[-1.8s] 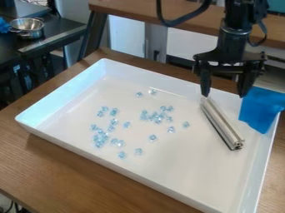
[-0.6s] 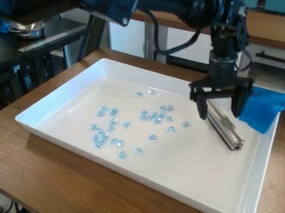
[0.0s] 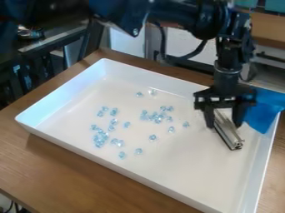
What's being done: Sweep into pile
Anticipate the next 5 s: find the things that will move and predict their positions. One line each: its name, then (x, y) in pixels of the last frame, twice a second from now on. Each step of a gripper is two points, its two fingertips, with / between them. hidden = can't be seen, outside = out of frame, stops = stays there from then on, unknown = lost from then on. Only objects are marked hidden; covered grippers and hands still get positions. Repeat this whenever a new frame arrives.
silver aluminium bar: (221, 123) (219, 124) (184, 124) (136, 128) (92, 130) (115, 125) (137, 119) (160, 113) (166, 112) (168, 111) (157, 110)
light blue crystal beads: (130, 124) (130, 124) (127, 124) (115, 126) (85, 125) (78, 126) (71, 128) (63, 130) (62, 129) (62, 128) (60, 127)
white tray with blue tape: (163, 130) (163, 130) (162, 130) (162, 130) (162, 130) (163, 132) (163, 134) (164, 136) (164, 136) (163, 135) (160, 133)
black robot gripper: (210, 128)/(237, 127) (212, 127)/(231, 125) (177, 128)/(194, 125) (130, 132)/(146, 129) (83, 134)/(100, 130) (106, 127)/(123, 125) (129, 120)/(146, 119) (151, 113)/(169, 114) (158, 113)/(175, 114) (160, 113)/(176, 114) (150, 112)/(165, 113)

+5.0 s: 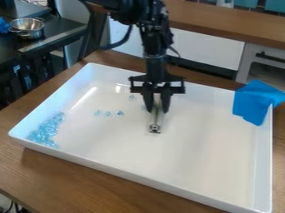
silver aluminium bar: (157, 110) (123, 106) (112, 104) (108, 105) (109, 112) (112, 121) (115, 133) (110, 147) (104, 162) (105, 161) (110, 148)
light blue crystal beads: (60, 127) (56, 127) (55, 127) (54, 130) (56, 141) (58, 155) (63, 174) (62, 175) stops
white tray with blue tape: (160, 133) (160, 133) (160, 134) (161, 135) (163, 140) (167, 146) (173, 153) stops
black robot gripper: (150, 112)/(165, 113) (115, 108)/(130, 107) (106, 109)/(121, 104) (104, 113)/(118, 103) (105, 120)/(119, 109) (108, 128)/(121, 118) (111, 140)/(125, 129) (105, 155)/(120, 143) (98, 170)/(114, 156) (98, 169)/(115, 154) (104, 157)/(119, 141)

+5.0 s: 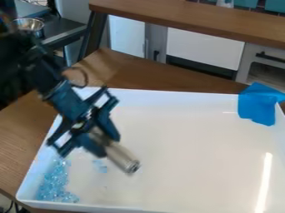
silver aluminium bar: (110, 148) (109, 157) (108, 165) (94, 165) (116, 141) (122, 131) (128, 121) (131, 117) (138, 112) (160, 118) (204, 116)
light blue crystal beads: (62, 177) (61, 177) (61, 177) (60, 178) (60, 177) (69, 161) (77, 145) (81, 139) (80, 143) stops
white tray with blue tape: (173, 153) (173, 153) (173, 153) (173, 153) (173, 153) (178, 143) (184, 133) (186, 129) (185, 131) stops
black robot gripper: (104, 157)/(119, 141) (103, 165)/(118, 150) (102, 174)/(117, 159) (88, 173)/(104, 158) (108, 147)/(122, 135) (115, 136)/(129, 125) (122, 125)/(135, 116) (124, 120)/(137, 112) (131, 114)/(145, 107) (152, 120)/(167, 114) (194, 115)/(212, 109)

